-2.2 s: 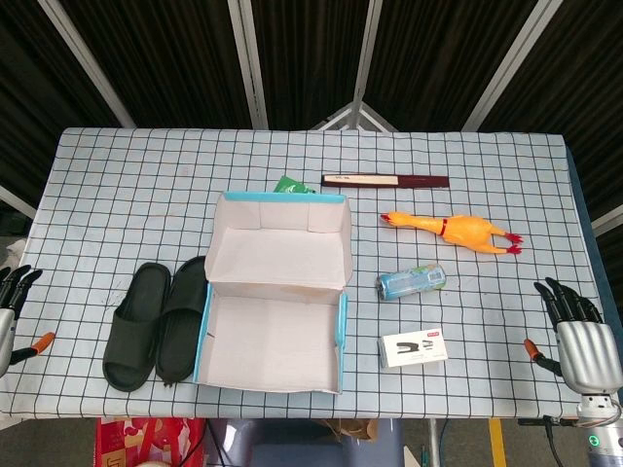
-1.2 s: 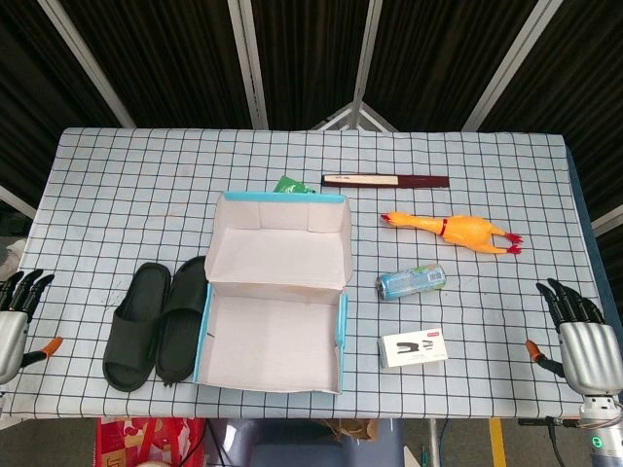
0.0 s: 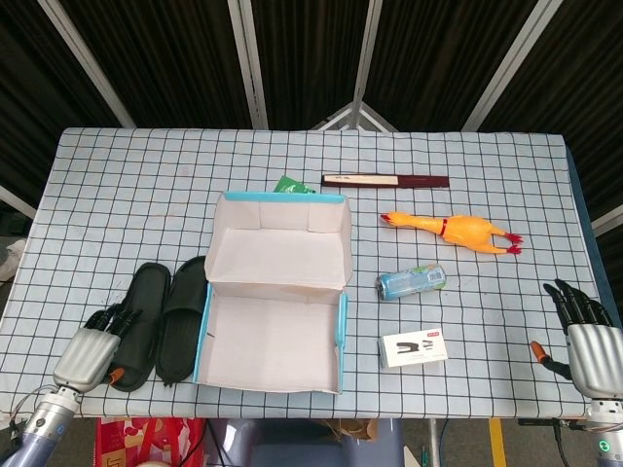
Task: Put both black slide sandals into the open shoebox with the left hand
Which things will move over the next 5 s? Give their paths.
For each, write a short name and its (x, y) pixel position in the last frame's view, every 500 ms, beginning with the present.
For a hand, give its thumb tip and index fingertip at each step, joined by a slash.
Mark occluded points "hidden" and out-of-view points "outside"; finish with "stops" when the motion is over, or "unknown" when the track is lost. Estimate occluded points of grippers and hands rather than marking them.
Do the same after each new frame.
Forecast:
black slide sandal: (136, 327) (136, 327) (136, 328) (136, 329) (133, 328) (129, 325) (125, 322) (119, 308) (139, 278) (216, 273) (266, 294)
left robot hand: (123, 371)/(140, 311) (121, 367)/(136, 312) (120, 367)/(134, 317) (119, 368)/(130, 321) (116, 367)/(126, 323) (114, 364)/(123, 321) (110, 361)/(118, 318) (103, 352)/(111, 309) (110, 323)/(128, 285) (164, 298)/(214, 281) (215, 300)/(274, 306)

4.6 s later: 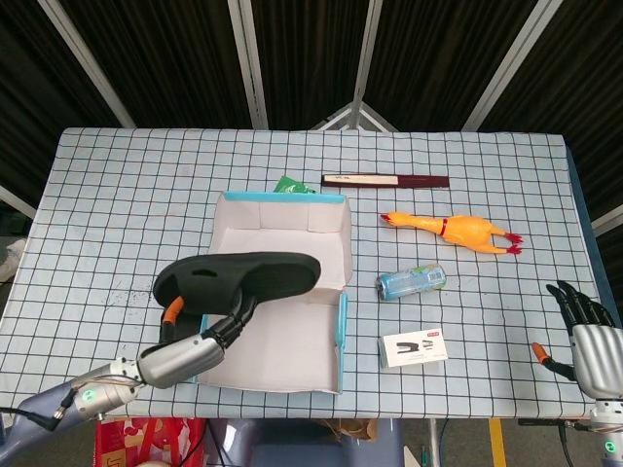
black slide sandal: (235, 281) (274, 297) (269, 293) (273, 296) (272, 300) (269, 303) (262, 304) stops
black slide sandal: (183, 320) (183, 320) (183, 320) (183, 320) (183, 320) (181, 319) (173, 318) stops
open blue and white shoebox: (274, 293) (274, 293) (274, 293) (274, 293) (274, 293) (273, 292) (265, 290) stops
left robot hand: (181, 299)/(240, 292) (223, 301)/(282, 309) (220, 301)/(274, 304) (226, 302)/(277, 306) (226, 306)/(276, 310) (224, 310)/(272, 311) (219, 316)/(265, 306) (217, 318)/(264, 308) (217, 317)/(264, 307) (218, 315)/(266, 306) (218, 313)/(268, 302)

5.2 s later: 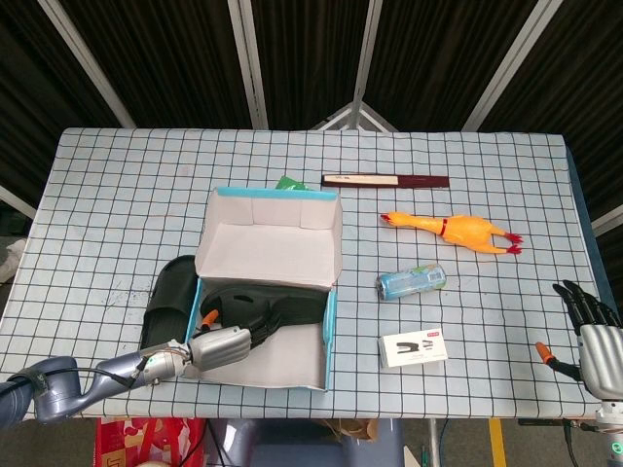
left robot hand: (216, 311)/(268, 301) (210, 305)/(263, 294) (142, 302)/(172, 262) (104, 307)/(110, 244) (122, 309)/(130, 248) (149, 309)/(160, 252) (160, 310)/(177, 254) (161, 318)/(181, 262) (165, 313)/(187, 260) (166, 312)/(185, 267) (161, 308)/(180, 263)

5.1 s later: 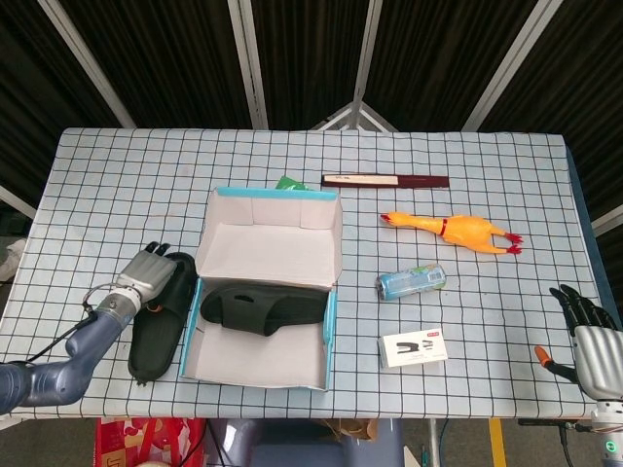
black slide sandal: (163, 316) (151, 285) (184, 271) (236, 281) (255, 305) (264, 316) (269, 327) (270, 336) (265, 339) (258, 341) (255, 342)
left robot hand: (160, 307)/(179, 263) (148, 287)/(176, 241) (175, 285)/(224, 247) (221, 302)/(291, 276) (246, 322)/(318, 302) (254, 332)/(325, 314) (261, 343)/(330, 327) (262, 353)/(329, 335) (256, 356)/(323, 337) (249, 358)/(315, 338) (248, 360)/(313, 340)
right robot hand: (536, 347)/(550, 289) (536, 347)/(549, 290) (537, 347)/(551, 290) (539, 347)/(554, 290) (542, 347)/(557, 289) (543, 348)/(560, 290) (545, 348)/(561, 290) stops

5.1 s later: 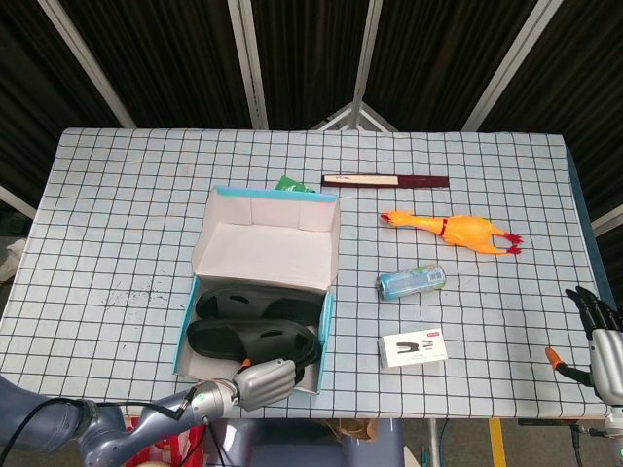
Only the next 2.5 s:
left robot hand: (247, 360)/(312, 341) (241, 362)/(306, 343) (241, 355)/(304, 336) (239, 348)/(299, 324) (200, 336)/(249, 296) (106, 318)/(121, 257)
right robot hand: (547, 348)/(566, 290) (549, 348)/(567, 290) (549, 348)/(568, 290) (549, 348)/(569, 290) (548, 348)/(566, 290) (538, 349)/(551, 291)

